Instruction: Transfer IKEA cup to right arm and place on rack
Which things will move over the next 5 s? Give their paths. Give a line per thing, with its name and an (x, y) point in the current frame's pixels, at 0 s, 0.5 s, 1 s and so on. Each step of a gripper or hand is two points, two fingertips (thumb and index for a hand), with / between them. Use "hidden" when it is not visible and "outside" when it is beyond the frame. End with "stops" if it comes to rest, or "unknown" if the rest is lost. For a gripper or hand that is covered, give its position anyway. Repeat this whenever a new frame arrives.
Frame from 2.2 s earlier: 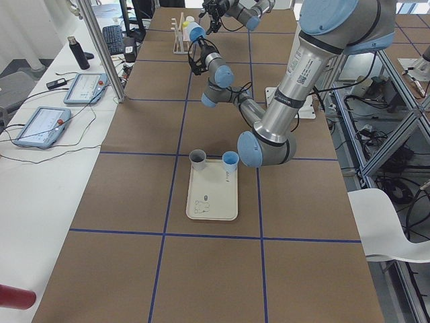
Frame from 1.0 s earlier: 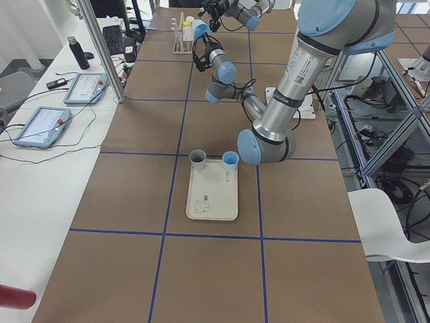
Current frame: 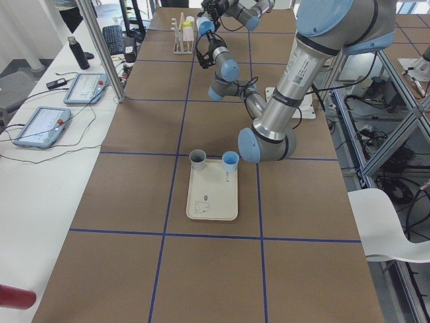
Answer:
light blue cup: (205, 26) (206, 25) (206, 25) (205, 25) (201, 27) (196, 27) (187, 25) (177, 22) (168, 20) stops
robot's left gripper: (208, 33)/(208, 33) (210, 33)/(210, 33) (210, 33)/(210, 32) (212, 36)/(208, 26) (211, 46)/(207, 29) (206, 50)/(204, 32) (198, 55)/(199, 36) (190, 61)/(193, 42) (184, 68)/(189, 51) stops
robot's right gripper: (199, 18)/(205, 33) (199, 19)/(205, 33) (199, 21)/(203, 32) (199, 21)/(203, 32) (197, 20)/(201, 31) (189, 21)/(193, 31) (180, 24)/(184, 30) (170, 19)/(174, 19) (160, 18)/(164, 15) (153, 19)/(157, 15) (157, 18)/(161, 14)

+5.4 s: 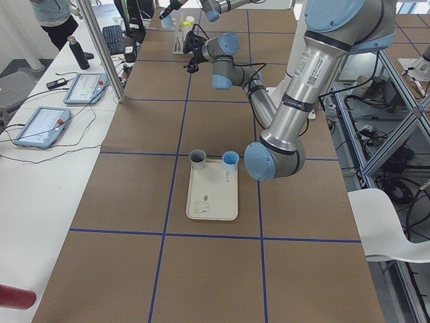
light blue cup: (167, 22) (170, 22) (171, 23) (172, 24) (173, 27) (173, 30) (174, 33) stops
robot's left gripper: (185, 67)/(190, 50) (186, 67)/(190, 50) (186, 67)/(190, 49) (186, 67)/(191, 49) (186, 66)/(190, 49) (186, 67)/(190, 49) (186, 67)/(190, 50) (185, 69)/(191, 53) (184, 92)/(193, 80) (192, 133)/(203, 121) (206, 161)/(214, 146)
robot's right gripper: (161, 19)/(165, 15) (165, 20)/(168, 15) (166, 21)/(169, 16) (166, 21)/(169, 17) (166, 22)/(170, 17) (167, 23)/(170, 19) (169, 27)/(173, 21) (171, 24)/(175, 19) (183, 20)/(186, 15) (187, 20)/(190, 16) (190, 21)/(192, 16)

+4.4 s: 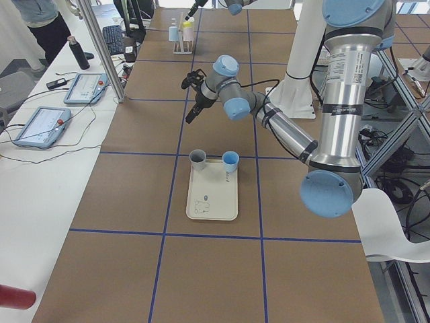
blue cup: (230, 161) (230, 161) (230, 161) (230, 160) (229, 156) (229, 152) (222, 137) (208, 112) (194, 87) (187, 70) (185, 59)
robot's left gripper: (188, 122)/(199, 110) (202, 155)/(211, 140) (212, 169)/(218, 153) (220, 173)/(227, 158) (229, 171)/(235, 157) (231, 165)/(232, 164) (213, 142)/(213, 142) (198, 110)/(198, 110) (194, 87)/(194, 86) (190, 79)/(190, 78) (187, 67)/(187, 66)
robot's right gripper: (187, 20)/(189, 15) (189, 21)/(191, 16) (190, 22)/(192, 17) (191, 23)/(193, 19) (191, 24)/(193, 19) (191, 24)/(193, 19) (191, 23)/(193, 19) (191, 30)/(193, 27) (192, 33)/(195, 33) (195, 35)/(199, 38) (198, 33)/(204, 41)

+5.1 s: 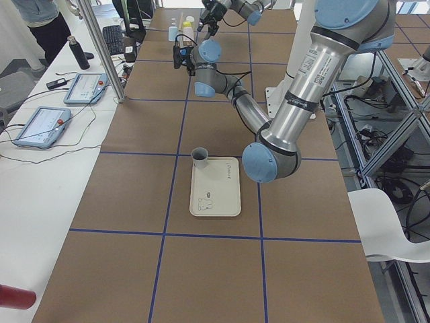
blue cup: (185, 55) (189, 47) (199, 42) (208, 37) (211, 35) (212, 34) (212, 34) (213, 33) (210, 33) (202, 35) (187, 28)
robot's left gripper: (186, 65)/(186, 64) (192, 55)/(192, 54) (205, 47)/(205, 46) (212, 44)/(212, 44) (213, 44)/(213, 43) (213, 43)/(213, 42) (214, 42)/(214, 41) (215, 40)/(215, 40) (214, 43)/(214, 38) (204, 60)/(204, 42) (199, 71)/(201, 53)
robot's right gripper: (199, 32)/(205, 40) (202, 30)/(210, 42) (202, 26)/(211, 40) (202, 25)/(211, 39) (202, 27)/(211, 40) (202, 28)/(211, 41) (202, 28)/(211, 42) (203, 30)/(210, 41) (203, 31)/(209, 40) (195, 31)/(200, 39) (172, 23)/(177, 26)

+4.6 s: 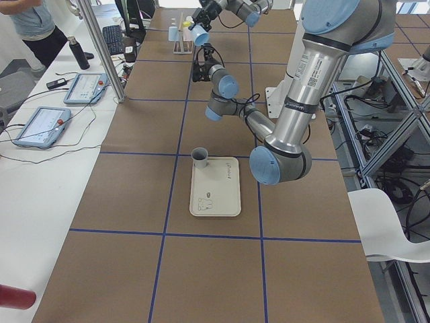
blue cup: (200, 36) (182, 25) (164, 14) (162, 11) (167, 14) (172, 16) (171, 16) (172, 17) (172, 19) (173, 21) (173, 24)
black keyboard: (113, 40) (113, 40) (113, 40) (110, 39) (105, 38) (100, 37) stops
hand on the left: outside outside (71, 52)/(69, 59) (75, 51)/(74, 57) (81, 48)/(82, 54) (87, 45)/(89, 50) (87, 45)/(90, 50) (88, 42)/(91, 47) (89, 37)/(93, 41) (90, 32)/(94, 35) (88, 33)/(92, 37)
hand on the right: outside outside (102, 24)/(107, 25) (101, 24)/(106, 25) (100, 23)/(105, 24) (99, 22)/(104, 23) (100, 21)/(105, 22) (100, 23)/(105, 23) (101, 25)/(106, 26) (101, 28)/(106, 28) (88, 26)/(94, 26)
robot's left gripper: (202, 66)/(203, 47) (199, 71)/(201, 53) stops
robot's right gripper: (189, 30)/(194, 37) (166, 19)/(170, 20) (152, 6)/(158, 5) (155, 9)/(160, 7) (162, 12)/(167, 8) (165, 12)/(169, 9) (164, 13)/(168, 9) (165, 14)/(169, 10) (165, 16)/(169, 12) stops

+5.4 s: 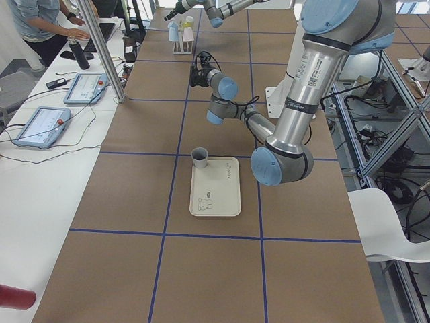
grey cup: (200, 157) (200, 157) (200, 157) (200, 157) (200, 157) (200, 157) (200, 157) (200, 157) (200, 157) (196, 149) (193, 140)
hand on the left: (87, 34)/(91, 38) (74, 44)/(74, 49) (61, 55)/(57, 60) (65, 44)/(63, 49) (77, 29)/(78, 34) (84, 23)/(87, 27) (82, 21)/(85, 26) (71, 22)/(73, 27) (69, 30)/(70, 36) (68, 34)/(69, 39) (68, 34)/(69, 39)
hand on the right: (79, 24)/(85, 24) (78, 23)/(84, 24) (77, 22)/(82, 24) (77, 22)/(82, 24) (74, 20)/(79, 21) (72, 16)/(77, 17) (76, 16)/(82, 17) (62, 14)/(67, 15) outside outside outside
robot's left gripper: (197, 74)/(199, 56) (196, 76)/(198, 58) (189, 87)/(194, 70) (173, 107)/(181, 91) (167, 140)/(178, 126) (179, 163)/(189, 149) (187, 168)/(194, 152) (194, 169)/(201, 154) (198, 170)/(203, 159) (198, 160)/(199, 159) (185, 125)/(185, 125)
robot's right gripper: (166, 20)/(172, 14) (164, 18)/(169, 13) (167, 15)/(171, 11) (171, 11)/(175, 7) (177, 12)/(180, 9) (183, 19)/(185, 15) (185, 22)/(188, 18) (186, 22)/(188, 18) stops

